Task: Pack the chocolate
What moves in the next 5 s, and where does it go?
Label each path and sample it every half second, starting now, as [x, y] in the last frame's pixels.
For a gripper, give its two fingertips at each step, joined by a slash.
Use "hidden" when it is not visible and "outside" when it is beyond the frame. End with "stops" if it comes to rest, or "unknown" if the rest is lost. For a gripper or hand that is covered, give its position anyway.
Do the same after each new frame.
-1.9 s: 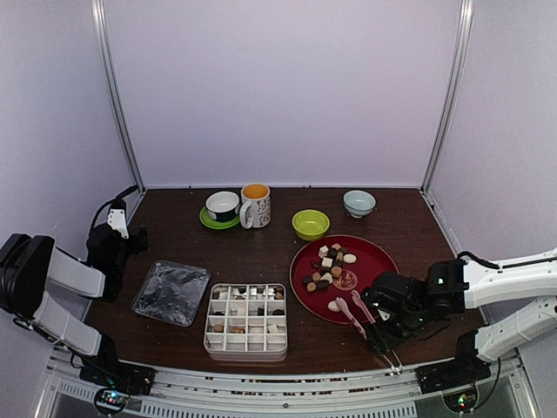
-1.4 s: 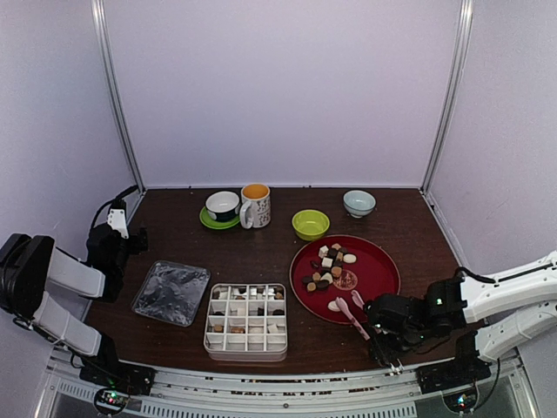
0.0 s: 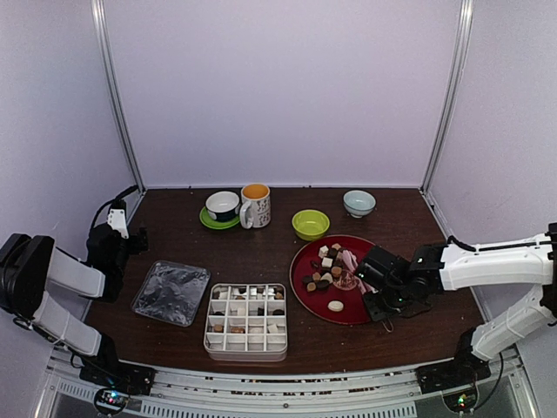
pink-tipped metal tongs: [364, 286] [358, 294] [357, 296] [357, 296] [357, 296] [357, 296] [357, 296] [355, 291] [351, 281] [354, 287] [359, 292]
robot's right gripper: [370, 310]/[377, 307] [362, 315]/[373, 309] [357, 314]/[378, 305] [354, 313]/[386, 297] [355, 311]/[382, 299] [358, 314]/[378, 305] [358, 317]/[374, 310] [361, 310]/[371, 306] [360, 298]/[368, 293] [367, 309]/[374, 302] [373, 308]/[380, 301]

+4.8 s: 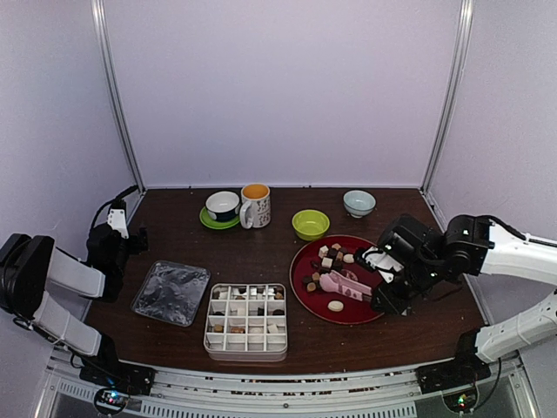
pink-tipped metal tongs: [359, 292] [358, 295] [357, 298] [351, 296] [345, 290] [335, 297] [322, 326] [320, 333] [330, 342] [331, 338] [332, 336]
round caramel chocolate: hidden hidden [337, 277] hidden hidden hidden hidden [276, 346] stops
robot's left gripper: [111, 222]/[141, 223] [111, 222]/[141, 223] [111, 222]/[141, 223] [111, 222]/[141, 223] [111, 222]/[141, 223] [111, 222]/[141, 223] [111, 222]/[141, 223] [111, 221]/[141, 222] [123, 198]/[156, 197] [169, 253]/[195, 255] [185, 273]/[207, 278]
robot's right gripper: [373, 307]/[379, 301] [377, 314]/[383, 307] [374, 313]/[381, 305] [364, 314]/[372, 306] [357, 304]/[362, 299] [346, 317]/[349, 312] [340, 344]/[342, 338] [338, 344]/[342, 331] [340, 319]/[345, 308] [346, 346]/[356, 331] [341, 351]/[350, 340]

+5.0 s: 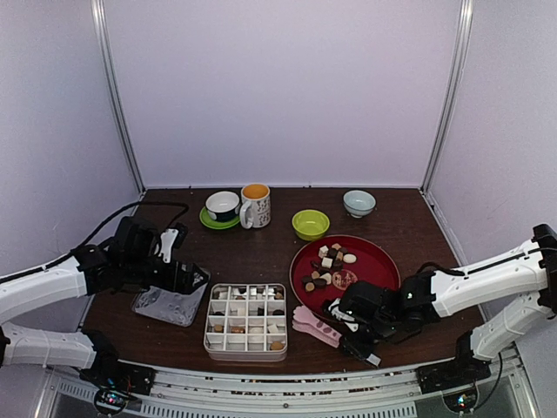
pink-tipped metal tongs: [332, 336] [334, 328] [335, 315] [338, 302] [341, 289] [343, 282] [346, 280] [352, 278] [354, 276] [349, 272] [350, 279]
white divided tin box: [246, 321] [246, 321] [246, 321] [242, 322] [230, 317] [222, 303] [228, 305] [242, 304] stops
round caramel chocolate: [276, 346] [276, 346] [276, 346] [269, 349] [246, 352] [222, 346] [214, 346] [221, 338] stops
robot's left gripper: [185, 274]/[208, 279] [195, 282]/[213, 287] [206, 292]/[218, 295] [212, 291]/[216, 292] [208, 278]/[208, 278] [211, 251]/[211, 251] [239, 269]/[239, 269] [258, 266]/[258, 266] [257, 248]/[262, 263] [231, 215]/[248, 245] [211, 219]/[234, 239]
robot's right gripper: [342, 351]/[350, 340] [341, 340]/[344, 337] [350, 325]/[352, 322] [351, 319]/[354, 315] [355, 305]/[358, 301] [357, 299]/[360, 296] [358, 298]/[361, 294] [362, 296]/[365, 293] [366, 290]/[369, 288] [355, 286]/[358, 284] [357, 293]/[360, 292]

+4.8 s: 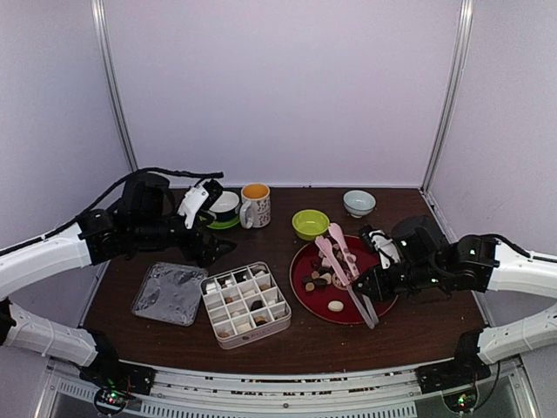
pink-tipped metal tongs: [347, 272] [353, 292] [354, 299] stops
robot's left gripper: [214, 220]/[235, 245] [213, 221]/[236, 240] [216, 228]/[238, 247] [218, 228]/[240, 248] [218, 229]/[240, 249] [214, 226]/[237, 246] [208, 229]/[232, 248] [205, 230]/[230, 250] stops
robot's right gripper: [354, 286]/[357, 285] [359, 305]/[362, 305] [358, 312]/[361, 312] [359, 311]/[369, 311] [364, 308]/[379, 306] [360, 303]/[388, 298] [353, 311]/[383, 300] [356, 316]/[380, 306] [356, 318]/[372, 312] [358, 317]/[367, 313] [360, 315]/[365, 313]

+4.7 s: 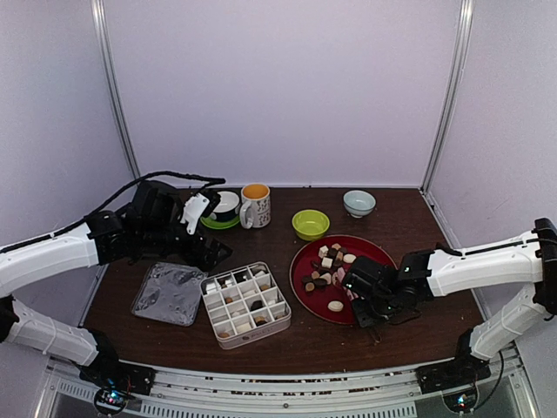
robot's right gripper: [359, 316]/[365, 314] [361, 312]/[366, 310] [362, 314]/[367, 312] [356, 320]/[373, 313] [348, 316]/[382, 302] [349, 320]/[379, 310] [356, 319]/[369, 315] [359, 315]/[366, 313] [357, 307]/[362, 304] [362, 304]/[369, 301] [358, 301]/[367, 296]

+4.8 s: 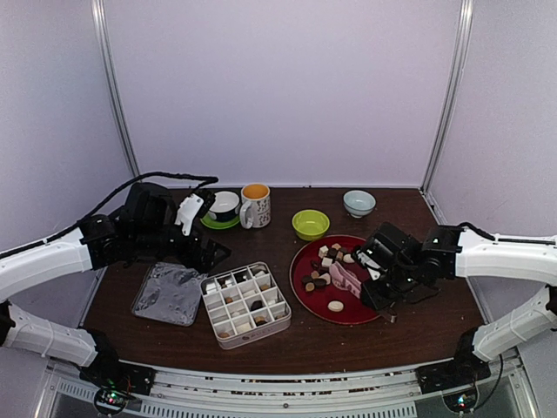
pink-tipped metal tongs: [358, 289] [353, 291] [348, 292] [344, 293] [344, 285] [346, 288] [350, 295] [354, 301] [354, 305] [355, 308] [355, 302]
robot's left gripper: [204, 234]/[230, 252] [204, 234]/[230, 252] [206, 237]/[231, 254] [206, 237]/[231, 255] [206, 237]/[231, 255] [207, 238]/[232, 256] [210, 238]/[235, 255] [191, 229]/[220, 242] [148, 222]/[179, 225] [135, 228]/[166, 230] [135, 231]/[165, 232]
robot's right gripper: [363, 302]/[371, 298] [358, 301]/[367, 296] [355, 302]/[363, 297] [351, 308]/[358, 303] [351, 299]/[357, 296] [353, 301]/[359, 297] [360, 312]/[366, 307] [360, 313]/[366, 309] [361, 315]/[367, 310] [364, 320]/[369, 316] [362, 313]/[368, 308]

